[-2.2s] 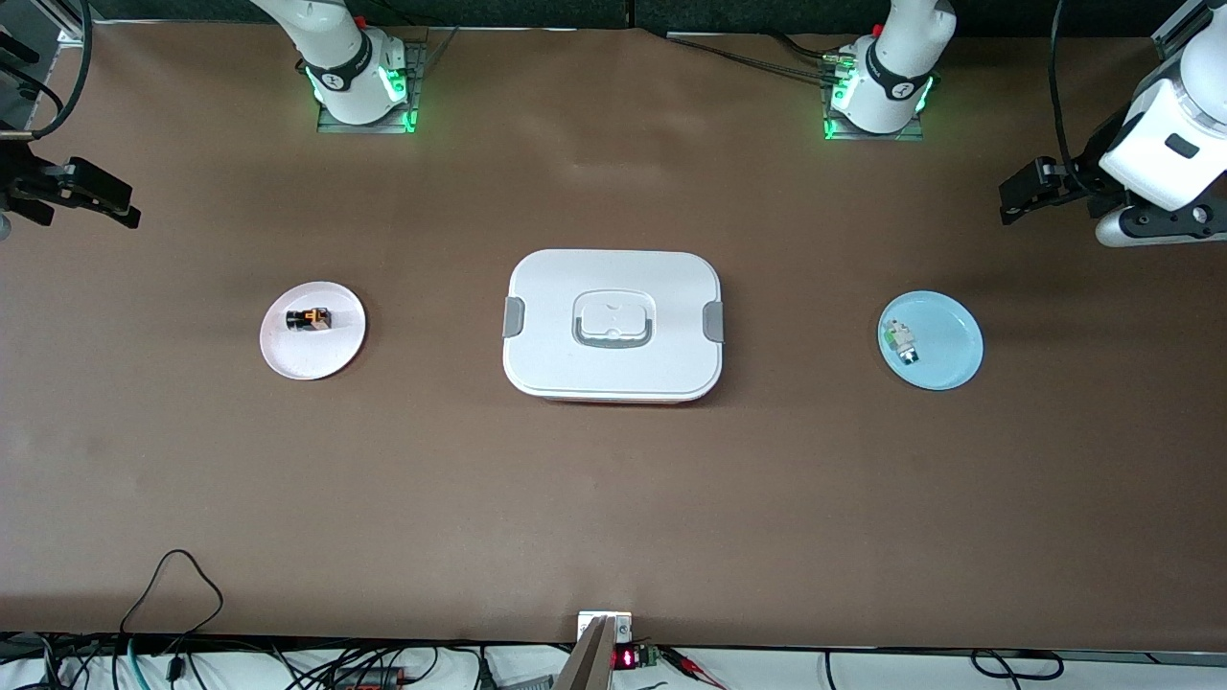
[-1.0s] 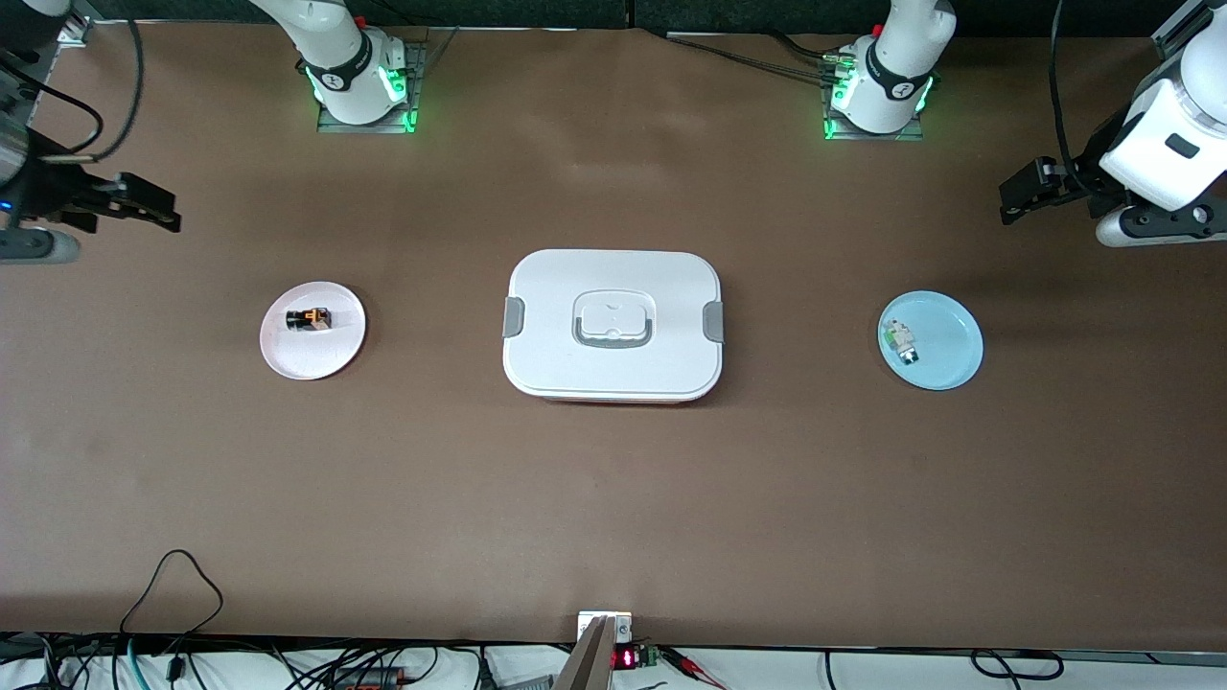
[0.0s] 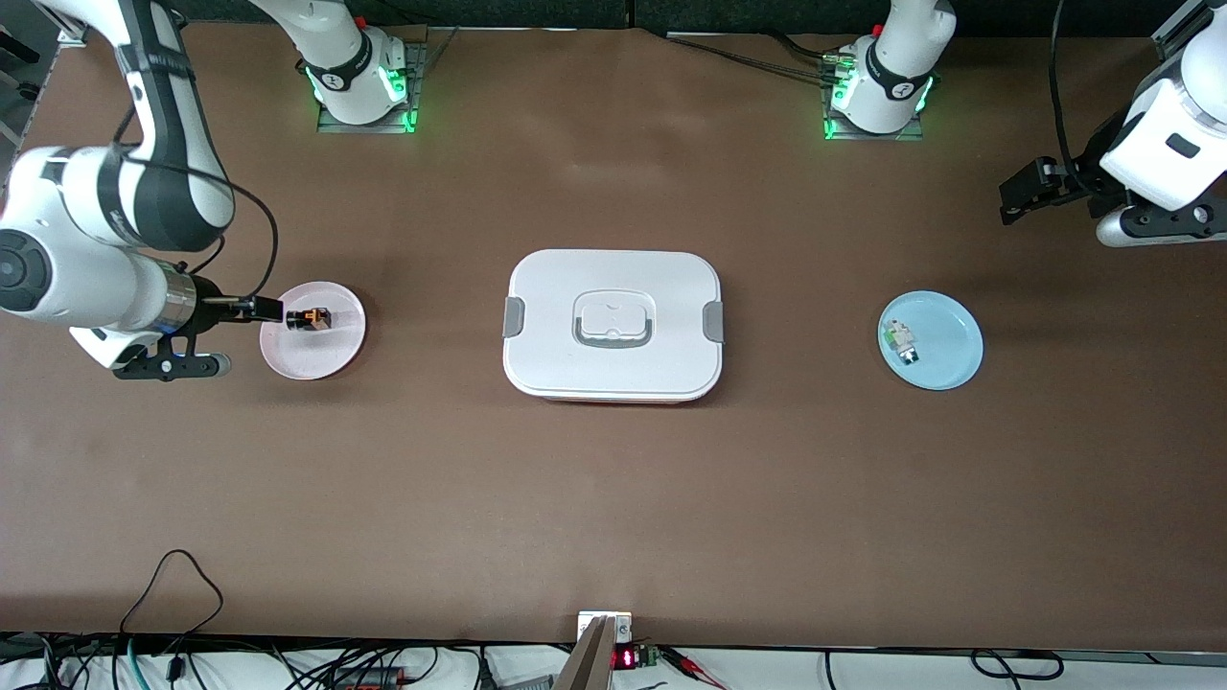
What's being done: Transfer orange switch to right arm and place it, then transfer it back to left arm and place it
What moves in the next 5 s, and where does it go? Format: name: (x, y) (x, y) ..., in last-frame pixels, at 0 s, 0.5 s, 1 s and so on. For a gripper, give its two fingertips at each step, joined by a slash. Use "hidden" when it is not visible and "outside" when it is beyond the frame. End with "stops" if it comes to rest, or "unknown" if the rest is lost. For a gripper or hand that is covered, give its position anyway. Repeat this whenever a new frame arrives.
robot's right gripper: (215, 315)/(274, 314) (230, 318)/(284, 320) (259, 323)/(312, 322) (269, 324)/(321, 319) (274, 325)/(326, 319) (279, 327)/(329, 319) (281, 322)/(331, 315) (280, 320)/(330, 313) (281, 318)/(331, 311) (288, 317)/(325, 312) (305, 323)/(342, 316)

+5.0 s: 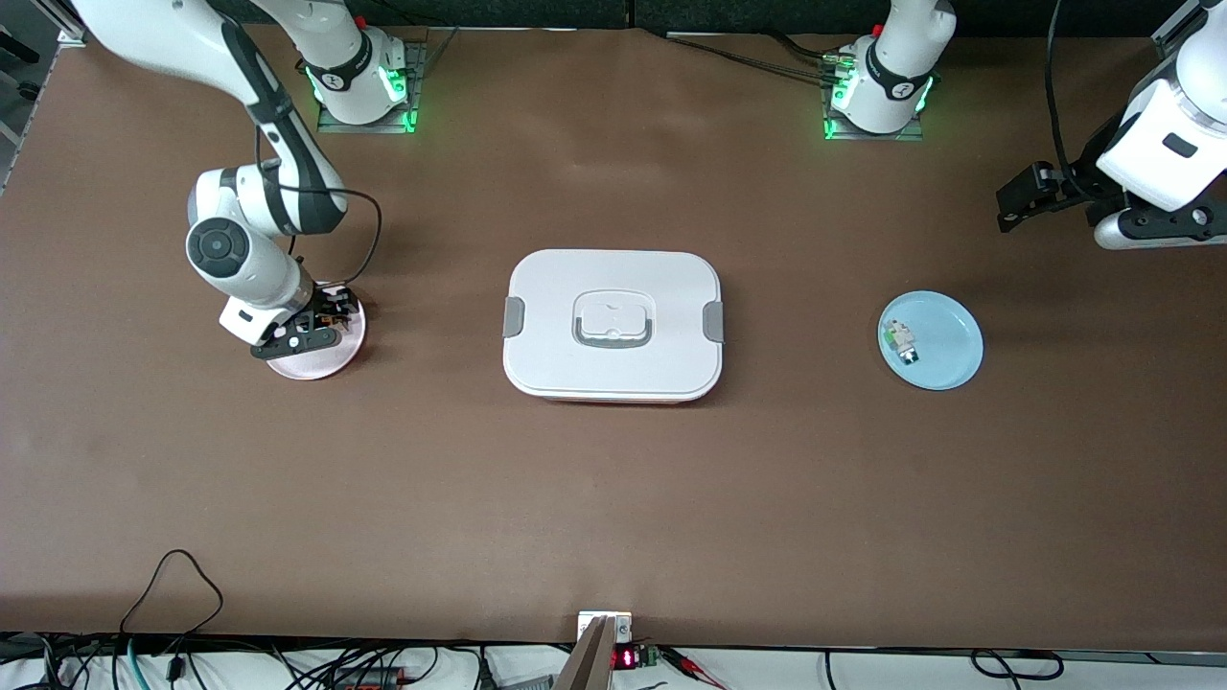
orange and black switch: (324, 312) (316, 300) (312, 295) (332, 306) (407, 291) (483, 277) (567, 253) (627, 250) (643, 256) stops
robot's left gripper: (1003, 225)/(1084, 220) (1003, 225)/(1084, 220) (1003, 225)/(1084, 220) (988, 217)/(1068, 214) (940, 185)/(1011, 190) (858, 176)/(893, 190) (834, 265)/(832, 250) (716, 285)/(711, 265) (700, 276)/(703, 291) (634, 248)/(649, 274) (622, 244)/(635, 265)
robot's right gripper: (305, 323)/(342, 316) (292, 318)/(334, 309) (270, 313)/(320, 298) (304, 328)/(351, 301) (408, 328)/(436, 280) (487, 321)/(501, 263) (585, 284)/(590, 222) (652, 284)/(656, 222) (660, 289)/(665, 227) stops

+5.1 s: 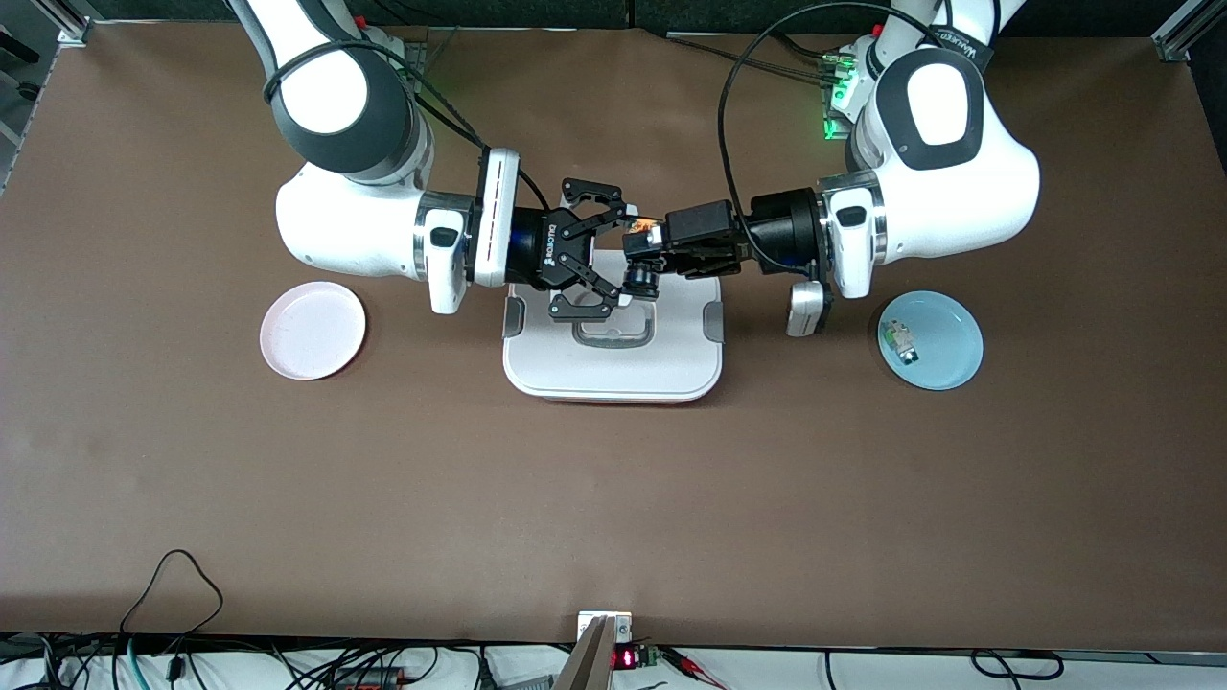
orange and black switch: (644, 257) (644, 257) (644, 257) (644, 257) (644, 255) (651, 260) (688, 264) (765, 275) (839, 299) (894, 326) (933, 344)
robot's left gripper: (624, 247)/(637, 267) (638, 240)/(648, 259) (637, 235)/(643, 245) (637, 235)/(643, 245) (638, 235)/(644, 245) (643, 244)/(650, 254) (680, 243)/(691, 254) (753, 253)/(766, 266) (845, 272)/(860, 286) (909, 309)/(917, 328) (949, 332)/(952, 351)
robot's right gripper: (660, 289)/(665, 228) (660, 289)/(665, 228) (661, 289)/(665, 227) (661, 289)/(665, 227) (650, 303)/(658, 220) (627, 322)/(638, 241) (528, 386)/(550, 310) (475, 388)/(512, 329) (422, 377)/(470, 349) (324, 325)/(384, 314) (173, 283)/(247, 287)

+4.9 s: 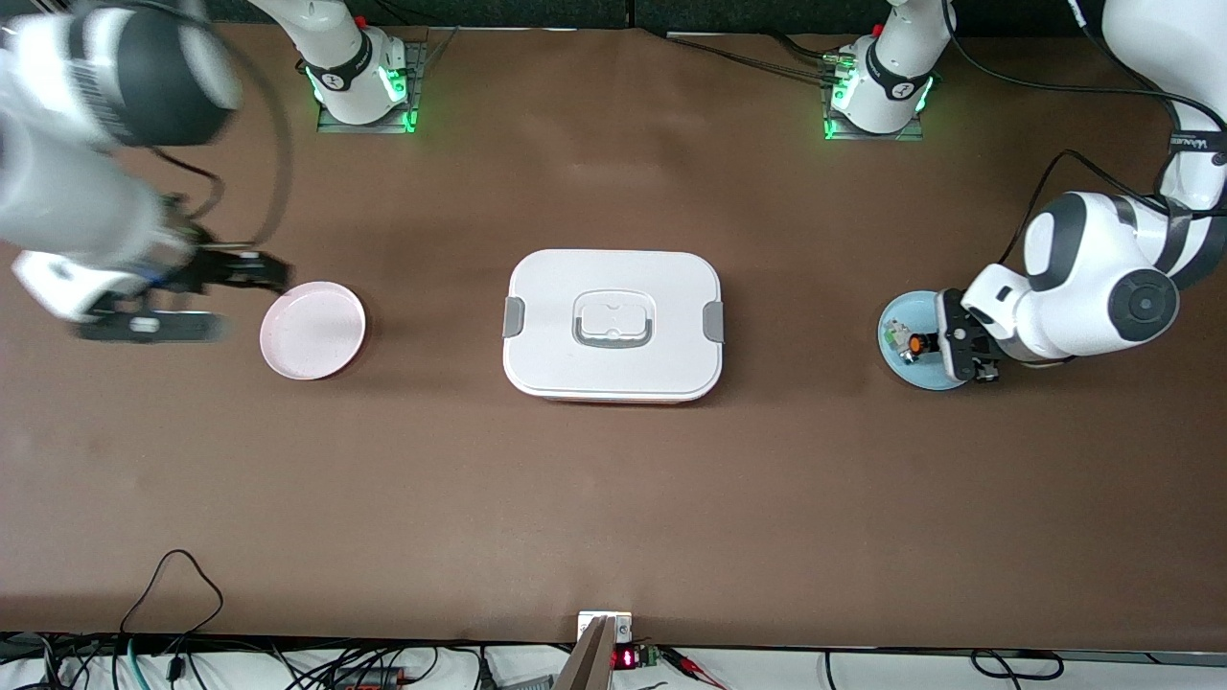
robot's left gripper: (943, 333)/(946, 352) (966, 336)/(969, 355) (951, 334)/(954, 351) (956, 327)/(960, 351) (970, 305)/(986, 353) (973, 298)/(1014, 340) (985, 296)/(1046, 331) (1040, 242)/(1116, 264) (1009, 191)/(1087, 195) (1031, 195)/(1108, 196) (1037, 203)/(1114, 203)
robot's right gripper: (204, 285)/(277, 287) (90, 271)/(165, 284) (75, 235)/(152, 247) (62, 217)/(138, 228) (80, 232)/(151, 242) (79, 236)/(152, 245) (81, 245)/(154, 253) (88, 246)/(161, 252) stops

